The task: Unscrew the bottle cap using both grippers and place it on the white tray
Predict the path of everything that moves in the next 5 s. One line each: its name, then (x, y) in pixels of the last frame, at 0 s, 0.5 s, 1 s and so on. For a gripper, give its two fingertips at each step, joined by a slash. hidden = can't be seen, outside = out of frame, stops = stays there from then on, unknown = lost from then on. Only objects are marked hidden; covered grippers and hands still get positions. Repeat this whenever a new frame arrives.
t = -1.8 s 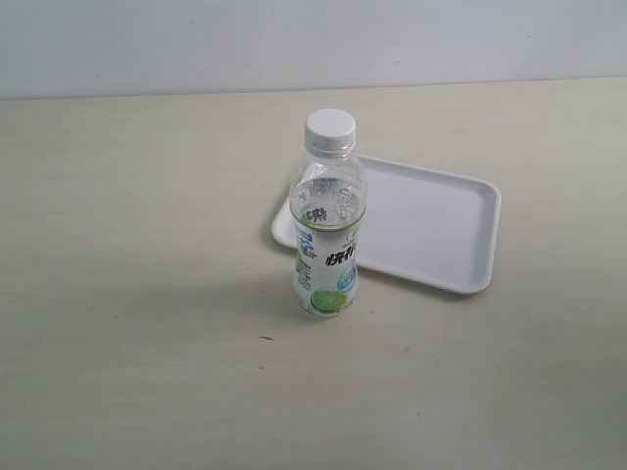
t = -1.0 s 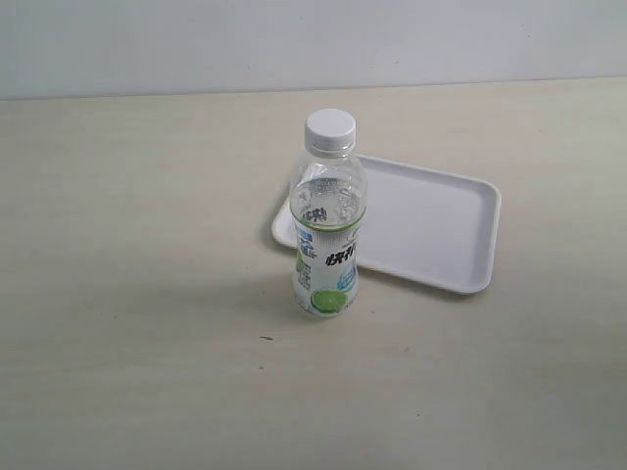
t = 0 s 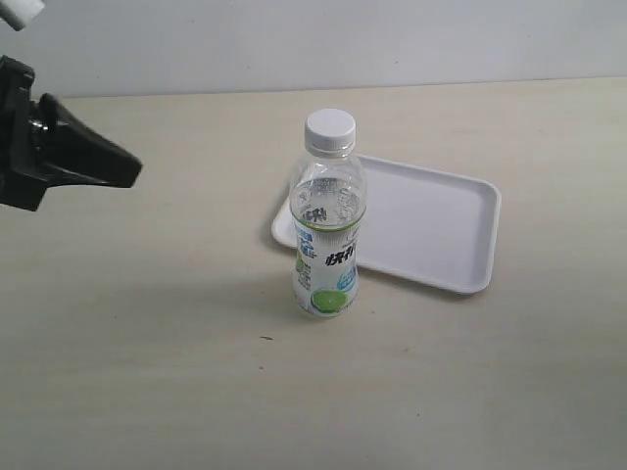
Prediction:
robot's left gripper: (134, 173)/(134, 173) (174, 186)/(175, 187) (40, 106)/(41, 106) outside (96, 10)/(97, 10) (176, 180)/(176, 180) (214, 229)/(228, 270) (263, 225)/(282, 279) (286, 238)/(304, 301) (315, 231)/(336, 295) (315, 215)/(341, 274)

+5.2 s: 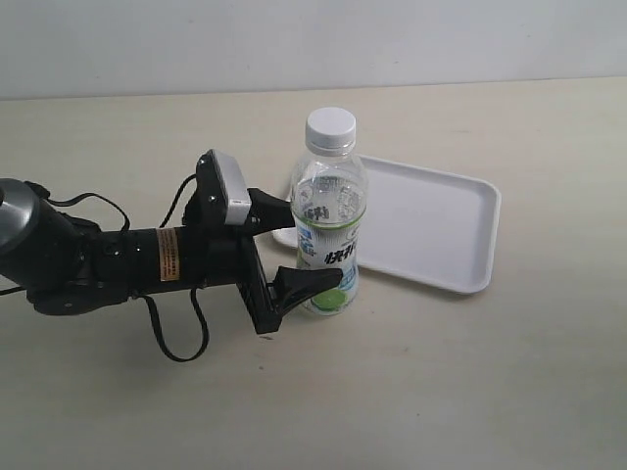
robot's left gripper: (315, 215)/(341, 274) (318, 214)/(350, 274) (326, 214)/(360, 273) (329, 226)/(353, 268) stops
robot's right gripper: outside outside outside outside outside outside outside outside (476, 54)/(518, 49) (309, 95)/(362, 82) (280, 113)/(341, 100)

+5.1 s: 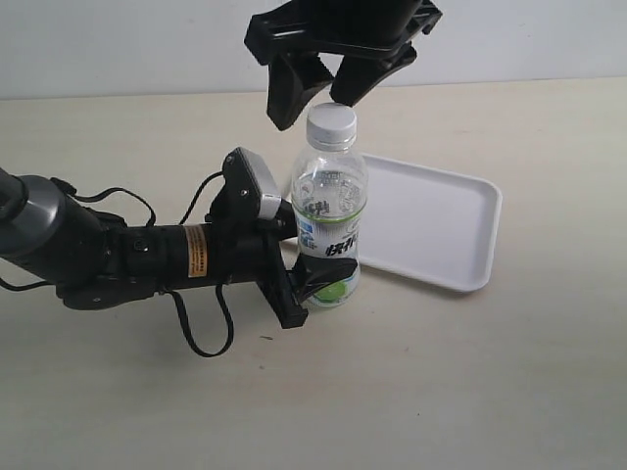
robot's right gripper: (275, 118)/(335, 102) (291, 125)/(352, 104) (300, 123)/(358, 103) (302, 123)/(355, 106) (307, 126)/(345, 105) (326, 138)/(324, 96) (311, 145)/(324, 89) (289, 106)/(357, 90) (288, 127)/(350, 113) (299, 125)/(344, 114) (309, 139)/(330, 107)

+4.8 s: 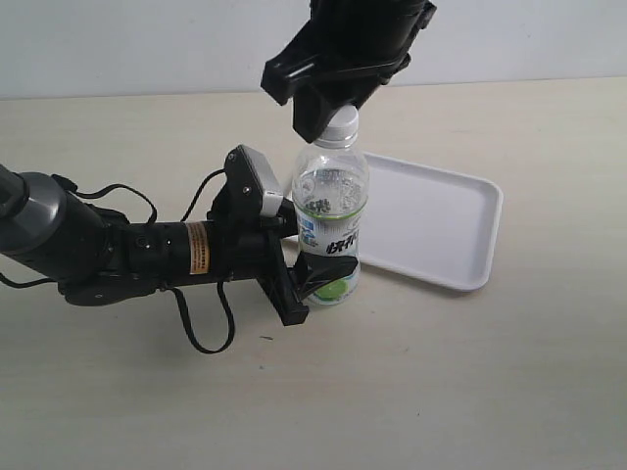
robot's right gripper: (302, 131)/(339, 109) (317, 145)/(318, 105) (317, 141)/(315, 100) (313, 139)/(315, 91) (294, 117)/(329, 75) (289, 101)/(357, 80) (290, 98)/(360, 79) (312, 138)/(379, 115) (301, 134)/(361, 115) (295, 123)/(356, 105) (302, 135)/(358, 116)

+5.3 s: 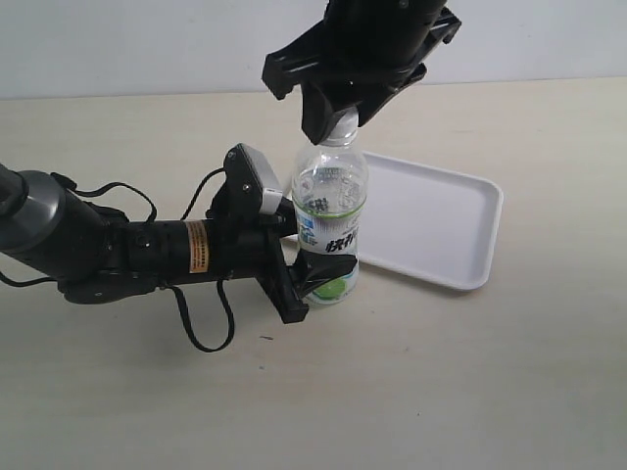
white bottle cap: (333, 117) (327, 81) (322, 44) (385, 30) (469, 104) (432, 196) (407, 201) (400, 206) stops
robot's left gripper: (332, 223)/(356, 265) (332, 224)/(356, 266) (333, 225)/(356, 267) (333, 225)/(356, 267) (334, 227)/(357, 270) (335, 227)/(357, 270) (335, 227)/(357, 271) (335, 227)/(357, 271) (337, 229)/(358, 273) (334, 226)/(367, 298) (310, 209)/(336, 280)
robot's right gripper: (310, 134)/(351, 117) (329, 145)/(339, 107) (318, 128)/(318, 85) outside (425, 132)/(461, 118) (398, 214)/(428, 208) (381, 213)/(411, 207) (375, 214)/(420, 203) (376, 170)/(428, 158) (384, 121)/(440, 108) (405, 120)/(462, 101)

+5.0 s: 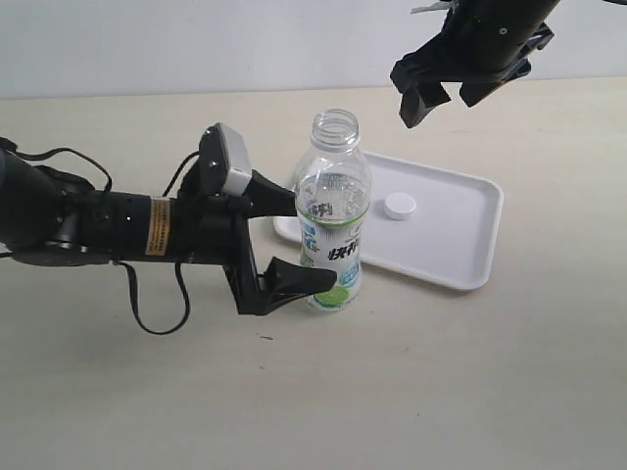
robot's left gripper: (310, 209)/(336, 280) (214, 153)/(234, 204) (145, 142)/(146, 143) (150, 152)/(150, 152) (38, 154)/(38, 154) outside outside outside outside outside outside
robot's right gripper: (405, 120)/(462, 101) (413, 117)/(470, 96) outside outside outside outside outside outside outside outside outside

